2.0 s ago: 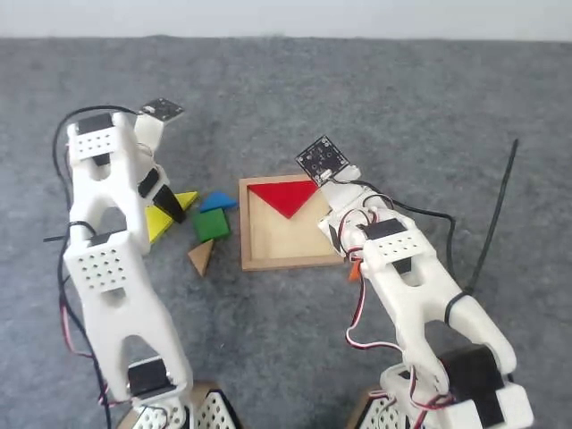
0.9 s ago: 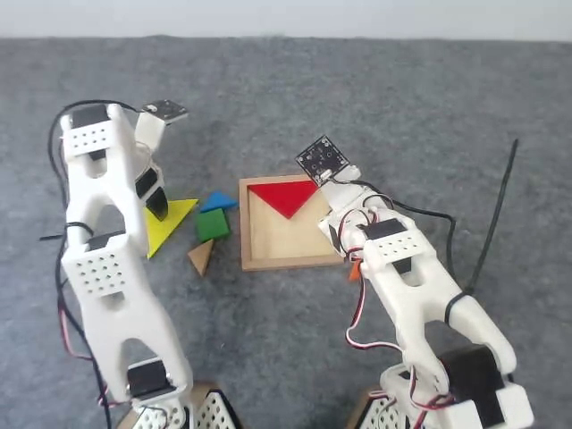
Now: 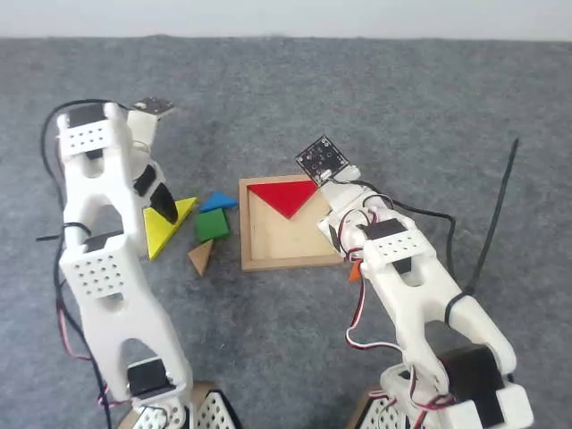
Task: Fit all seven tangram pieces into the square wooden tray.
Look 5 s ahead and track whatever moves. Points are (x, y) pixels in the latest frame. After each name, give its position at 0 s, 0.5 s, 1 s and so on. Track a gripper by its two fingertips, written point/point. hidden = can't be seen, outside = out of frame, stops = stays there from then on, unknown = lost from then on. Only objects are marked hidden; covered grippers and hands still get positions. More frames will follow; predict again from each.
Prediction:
yellow triangle: (164, 223) (164, 222) (162, 216) (178, 239) (174, 244) stops
green square: (212, 225) (212, 225) (212, 225) (220, 232) stops
left gripper: (174, 223)/(135, 227) (180, 229)/(139, 231) (166, 217)/(139, 222) (168, 234)/(152, 237) (179, 249)/(158, 248) (180, 246)/(156, 244) (178, 253)/(147, 246) (189, 255)/(144, 250) (192, 254)/(148, 249) (190, 247)/(149, 241) (189, 240)/(149, 234)

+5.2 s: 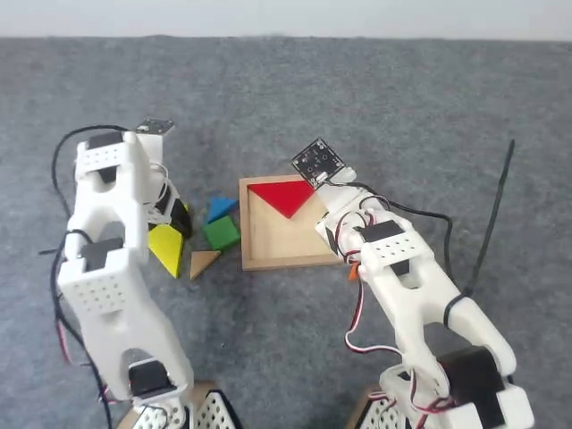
yellow triangle: (170, 241) (157, 243) (158, 248) (155, 248) (154, 248) (153, 248) (180, 248) (194, 247) stops
small brown triangle: (202, 262) (202, 262) (202, 262) (202, 262) (202, 262) (202, 262) (210, 263) (216, 261) stops
left gripper: (189, 238)/(149, 231) (173, 240)/(132, 239) (176, 244)/(131, 247) (177, 252)/(128, 251) (172, 252)/(127, 251) (168, 252)/(127, 250) (189, 250)/(151, 247) (215, 240)/(177, 238) (222, 242)/(185, 239) (202, 240)/(187, 239) (200, 240)/(188, 239)

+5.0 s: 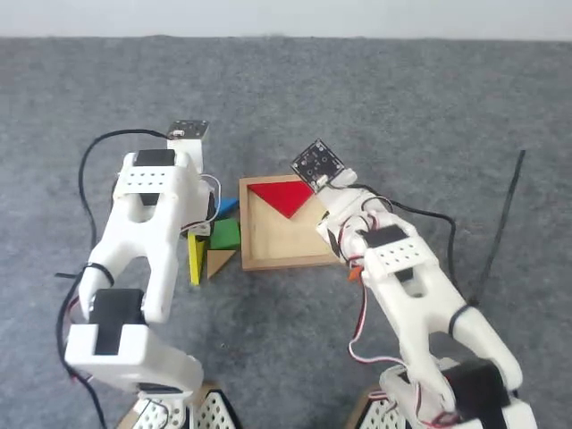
yellow triangle: (194, 247) (218, 235) (241, 224) (261, 215) (266, 217) (271, 219) (274, 221) (270, 221) (266, 221) stops
orange parallelogram: (367, 260) (367, 260) (367, 260) (367, 260) (367, 260) (367, 260) (367, 260) (367, 260) (367, 260) (375, 268) (395, 286)
dark purple triangle: hidden hidden hidden (388, 271) hidden hidden hidden hidden hidden (391, 280) (400, 305)
left gripper: (200, 240)/(188, 239) (224, 229)/(211, 228) (247, 219)/(234, 218) (259, 210)/(246, 210) (225, 207)/(213, 208) (192, 204)/(180, 205) (164, 201)/(152, 204) (158, 201)/(145, 204) (151, 202)/(139, 204) stops
right gripper: (338, 238)/(347, 231) (346, 222)/(357, 218) (354, 206)/(367, 204) (359, 196)/(373, 196) (349, 212)/(361, 209) (339, 228)/(349, 223) (332, 240)/(341, 234) (337, 238)/(346, 232) (342, 237)/(352, 230) (349, 238)/(358, 230) (360, 243)/(367, 235)

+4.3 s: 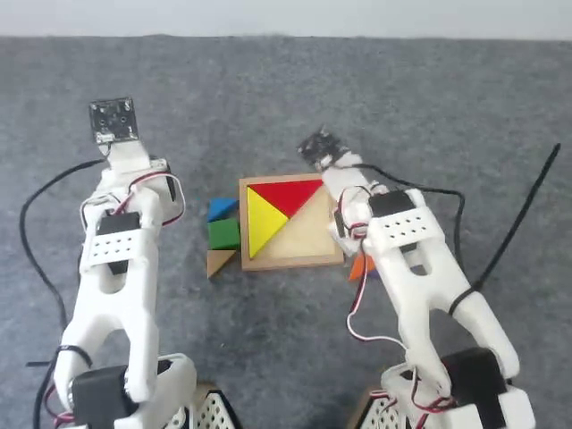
orange parallelogram: (367, 260) (387, 279) (407, 298) (423, 313) (423, 313) (423, 313) (423, 313) (423, 313) (423, 313) (425, 314) (427, 316)
dark purple triangle: (388, 271) (397, 295) (406, 319) (413, 339) stops
right gripper: (345, 236)/(355, 229) (356, 241)/(364, 233) (366, 246)/(373, 237) (379, 245)/(385, 236) (421, 239)/(430, 233) (447, 272)/(454, 265) (417, 303)/(423, 293) (413, 301)/(423, 293) (408, 300)/(423, 294) (415, 304)/(431, 300) (422, 307)/(438, 306)

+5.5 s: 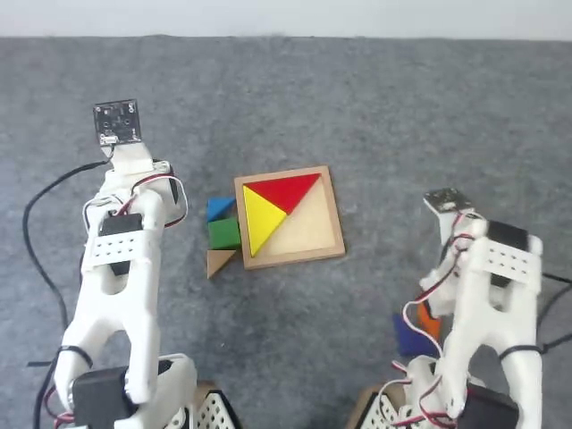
orange parallelogram: (429, 317) (429, 315) (429, 314) (430, 313) (428, 300) (397, 268) (358, 231) (325, 200) (321, 201) stops
right gripper: (429, 311)/(446, 312) (409, 312)/(442, 312) (413, 314)/(442, 313) (416, 312)/(442, 310) (413, 298)/(441, 297) (381, 268)/(409, 265) (343, 234)/(369, 227) (311, 205)/(336, 196) (307, 203)/(332, 194) (305, 196)/(332, 187) (302, 195)/(328, 186)

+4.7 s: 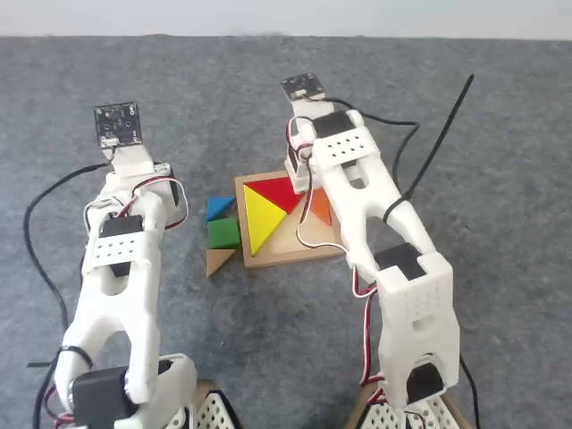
orange parallelogram: (320, 200) (319, 201) (319, 201) (333, 201) (350, 202) (358, 210) (359, 211) (360, 211) (365, 211) (365, 209) (353, 199)
right gripper: (305, 190)/(332, 182) (301, 198)/(325, 188) (299, 202)/(322, 192) (320, 197)/(342, 189) (335, 195)/(357, 188) (338, 202)/(359, 192) (354, 212)/(374, 199) (349, 219)/(370, 204) (348, 217)/(372, 203) (351, 212)/(375, 199) (341, 199)/(364, 190)

